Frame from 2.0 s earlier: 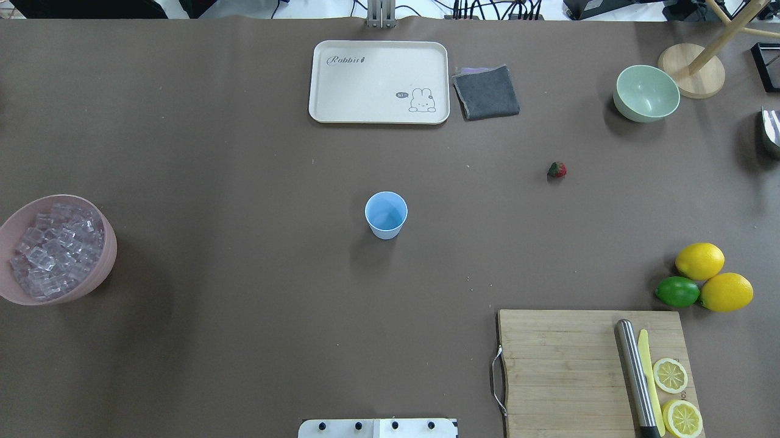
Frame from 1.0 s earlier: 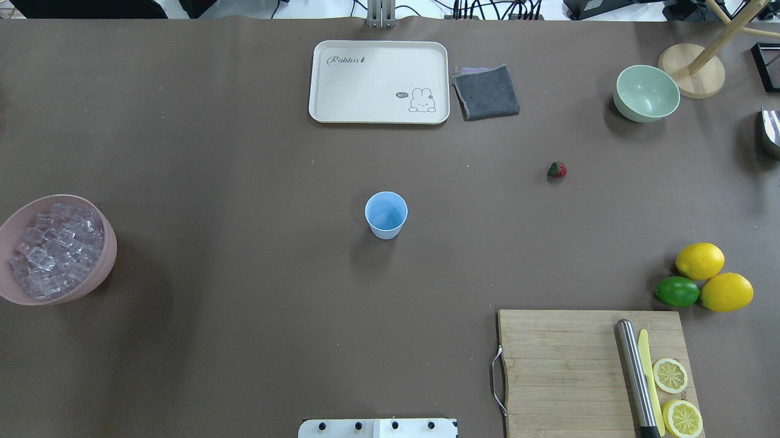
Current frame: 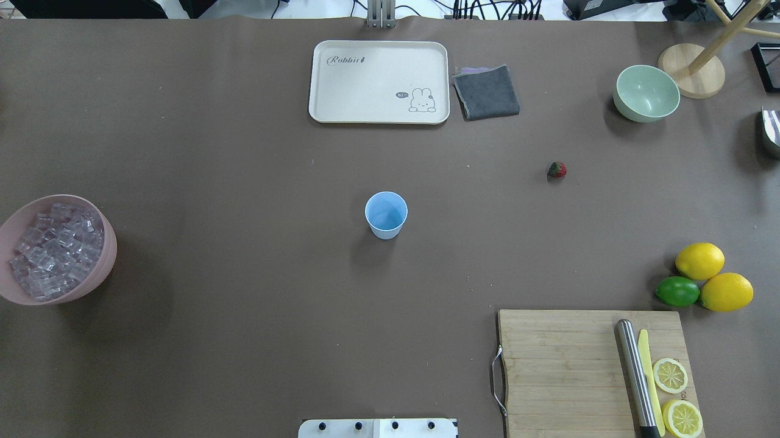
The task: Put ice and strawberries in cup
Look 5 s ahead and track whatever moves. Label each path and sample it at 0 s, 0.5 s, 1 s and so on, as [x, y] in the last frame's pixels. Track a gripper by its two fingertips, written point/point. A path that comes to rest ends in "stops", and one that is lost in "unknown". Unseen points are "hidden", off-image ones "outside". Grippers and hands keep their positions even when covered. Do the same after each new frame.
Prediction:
robot's left gripper: outside outside outside outside outside outside/[25, 225] outside/[28, 252] [8, 233]/[40, 264] [14, 237]/[46, 266] [29, 247]/[60, 275] [24, 251]/[55, 278]

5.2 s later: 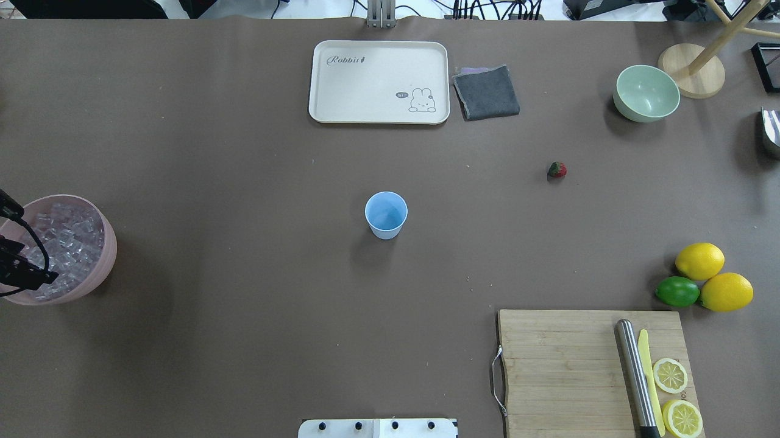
clear ice cube: [41, 259] [41, 259] [42, 259] [43, 257] [48, 238] [57, 202] [132, 160] [222, 155] [318, 169] [372, 186] [391, 202]
robot's left gripper: [24, 251]/[54, 278] [26, 250]/[55, 275] [31, 252]/[55, 272] [36, 254]/[51, 267] [27, 239]/[41, 251] [39, 199]/[53, 210] [115, 158]/[130, 163] [211, 154]/[228, 155] [305, 169]/[325, 167] [355, 189]/[375, 188] [372, 201]/[392, 201]

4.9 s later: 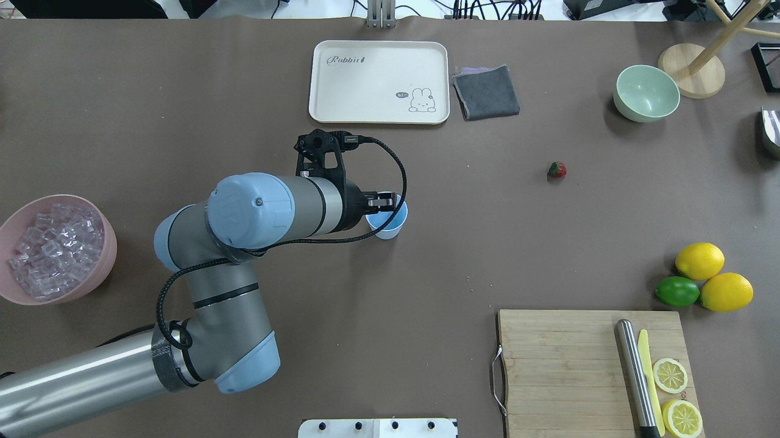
clear ice cube: [390, 201] [394, 208] [395, 213] hidden [381, 218] stops
robot's left gripper: [370, 200]/[390, 199] [375, 203]/[395, 203] [377, 208]/[398, 208] [360, 209]/[403, 209] [309, 202]/[354, 207] [183, 186]/[231, 203] [58, 184]/[100, 211] [21, 217]/[58, 244] [23, 251]/[54, 281] [30, 266]/[53, 290] [37, 271]/[56, 292]

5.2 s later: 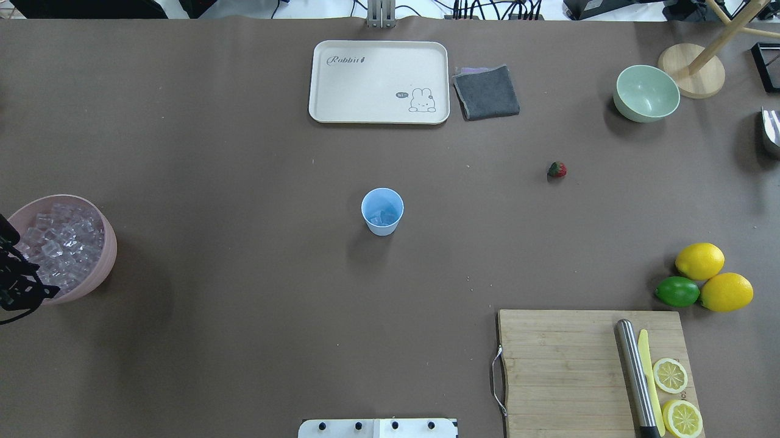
clear ice cube: [55, 279] [55, 279] [55, 279] [55, 278] [68, 269] [146, 224] [253, 191] [333, 191] [384, 190] [390, 194] [387, 207]
robot's left gripper: [38, 272]/[57, 292] [43, 277]/[60, 296] [47, 281]/[60, 297] [52, 284]/[59, 294] [60, 270]/[67, 278] [137, 210]/[146, 215] [263, 193]/[273, 192] [364, 196]/[376, 195] [372, 190]/[384, 188] [379, 194]/[391, 193] [360, 198]/[396, 198]

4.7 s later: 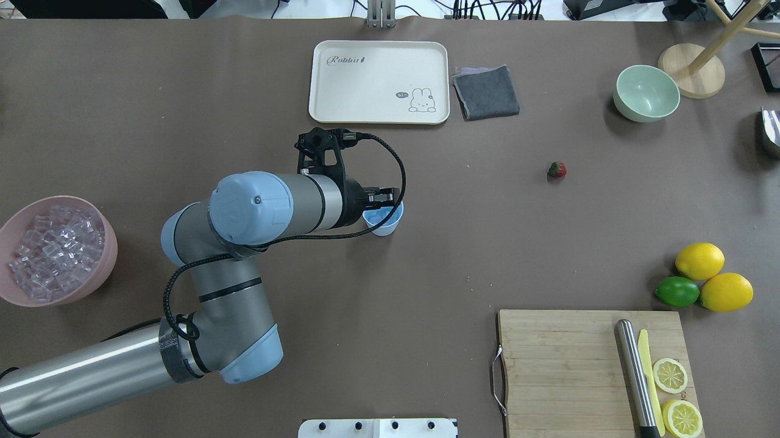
clear ice cube: [391, 197] [385, 213] stops
robot's left gripper: [374, 196]/[392, 195] [343, 198]/[386, 198] [242, 175]/[286, 182] [48, 144]/[86, 167] outside outside outside stops
robot's right gripper: outside outside outside outside [775, 145]/outside [632, 143]/[678, 143] [567, 165]/[610, 161] [548, 167]/[590, 163] [538, 163]/[578, 161] [536, 169]/[574, 167] [537, 172]/[566, 170]

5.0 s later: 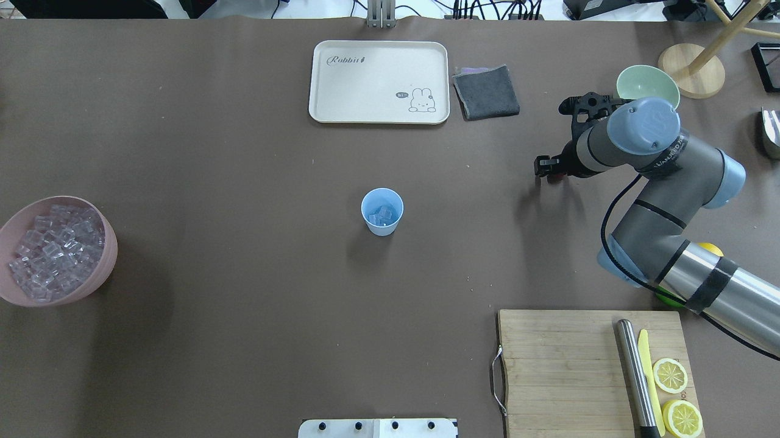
red strawberry: [557, 170] [535, 157] [475, 156] hidden hidden [378, 218] stops
robot's right gripper: [538, 172]/[565, 170] [531, 163]/[548, 162] [469, 146]/[486, 148] [387, 183]/[406, 185] [365, 200]/[384, 203] [351, 188]/[400, 195] [404, 183]/[455, 193] [503, 156]/[554, 161] [613, 148]/[664, 141] [752, 170]/outside outside

